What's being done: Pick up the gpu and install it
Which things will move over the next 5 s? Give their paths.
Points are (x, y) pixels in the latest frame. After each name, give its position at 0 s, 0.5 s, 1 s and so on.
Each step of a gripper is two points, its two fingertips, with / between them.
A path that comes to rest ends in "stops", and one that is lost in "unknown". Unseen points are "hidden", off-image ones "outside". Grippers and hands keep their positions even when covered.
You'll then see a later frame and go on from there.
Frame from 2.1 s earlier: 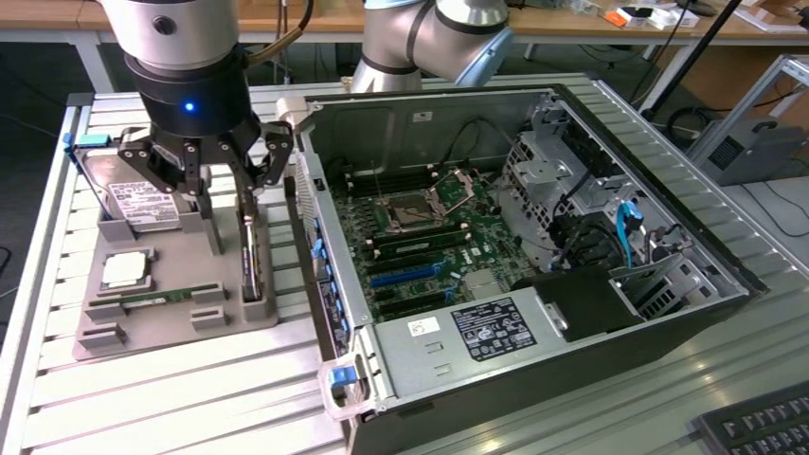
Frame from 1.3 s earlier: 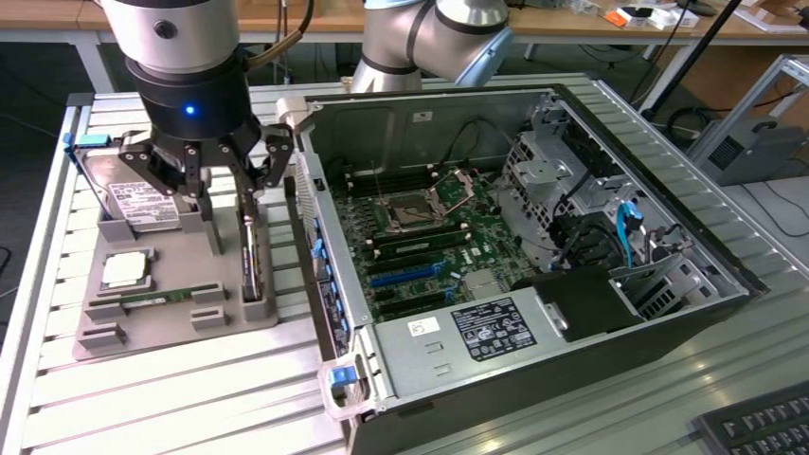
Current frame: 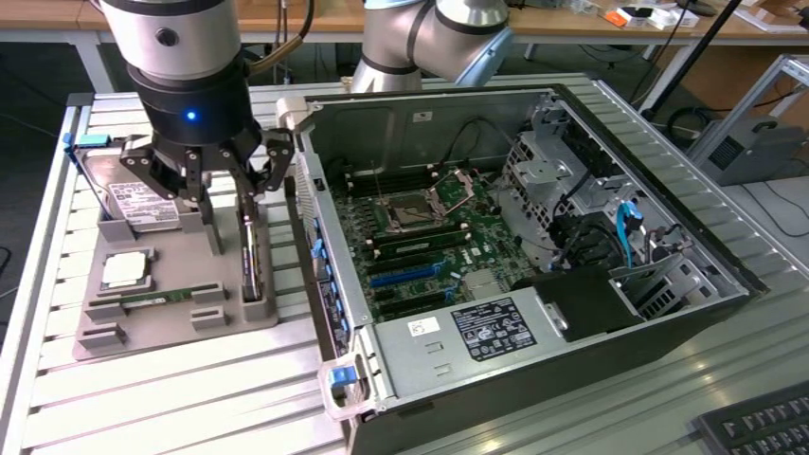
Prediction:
robot gripper: (207, 222)/(252, 219) (207, 224)/(252, 220) (208, 226)/(252, 222) (209, 227)/(252, 222) (209, 229)/(252, 224) (209, 231)/(252, 226) (210, 234)/(253, 229) (210, 238)/(253, 233) (211, 241)/(254, 237) stops

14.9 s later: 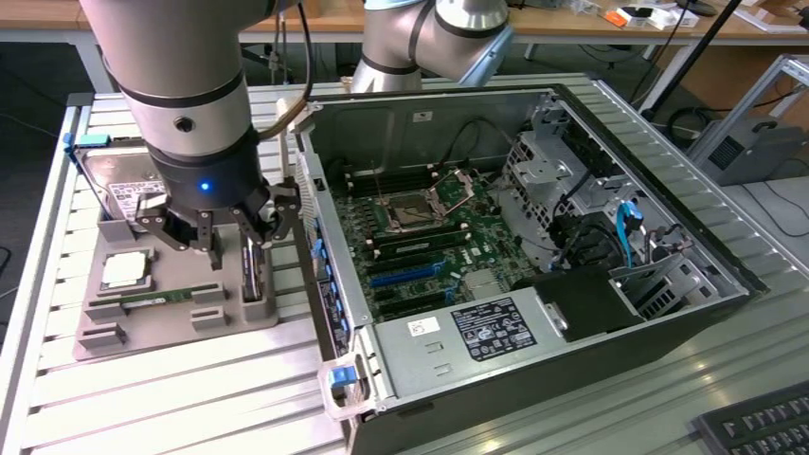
robot gripper: (216, 268)/(258, 263) (217, 269)/(260, 264) (219, 269)/(261, 264) (220, 270)/(263, 265) (222, 270)/(265, 265) (224, 269)/(267, 264) (227, 267)/(270, 262) (227, 263)/(270, 258) (226, 257)/(269, 252) (226, 249)/(268, 244) (227, 245)/(268, 240)

